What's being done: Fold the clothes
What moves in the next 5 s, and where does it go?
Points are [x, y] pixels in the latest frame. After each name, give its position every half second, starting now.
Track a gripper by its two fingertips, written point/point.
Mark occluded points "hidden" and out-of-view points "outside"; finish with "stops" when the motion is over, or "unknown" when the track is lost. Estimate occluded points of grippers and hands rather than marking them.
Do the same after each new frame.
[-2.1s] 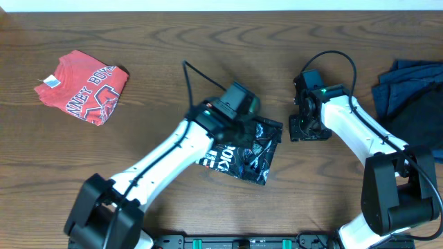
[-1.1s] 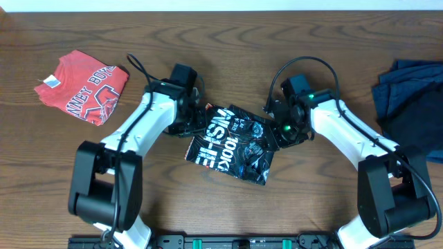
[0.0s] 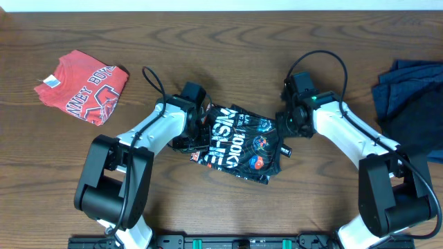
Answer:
black printed shirt: [239, 144] [239, 144] [238, 144] [234, 144] [251, 127] [268, 111] [374, 73] [414, 89] [422, 100] [421, 103] [419, 104]
robot's left gripper: [198, 150]/[206, 150] [194, 151]/[202, 150] [193, 151]/[201, 150] [193, 151]/[201, 151] [184, 154]/[192, 153] [172, 145]/[181, 144] stops
robot's right gripper: [279, 132]/[290, 131] [271, 143]/[290, 143] [260, 144]/[281, 145] [254, 142]/[269, 145] [264, 142]/[264, 142] [300, 109]/[300, 109] [390, 54]/[390, 54] outside outside outside outside

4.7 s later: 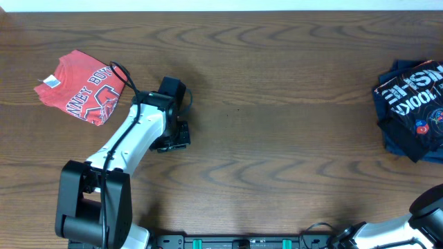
robot's left gripper: [171, 148]/[180, 147] [171, 148]/[180, 147] [171, 148]/[180, 147] [171, 148]/[180, 147] [168, 122]/[186, 121] [130, 115]/[164, 109] [115, 126]/[153, 119] [114, 133]/[152, 126] stops
robot's right gripper: outside outside outside outside outside [342, 62]/[382, 64] [347, 87]/[388, 94] [342, 112]/[382, 119] [338, 125]/[377, 132] [336, 117]/[375, 121] [344, 122]/[386, 125]

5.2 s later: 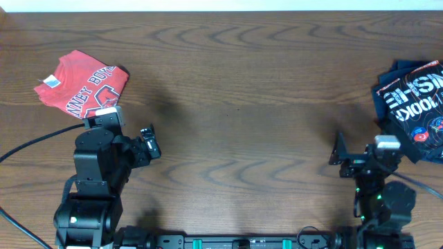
robot's left gripper: [114, 133]/[152, 126] [114, 133]/[152, 126] [114, 133]/[152, 126] [114, 133]/[152, 126] [101, 145]/[141, 138] [102, 145]/[139, 136] stops
robot's right gripper: [338, 131]/[379, 131] [330, 138]/[369, 137] stops

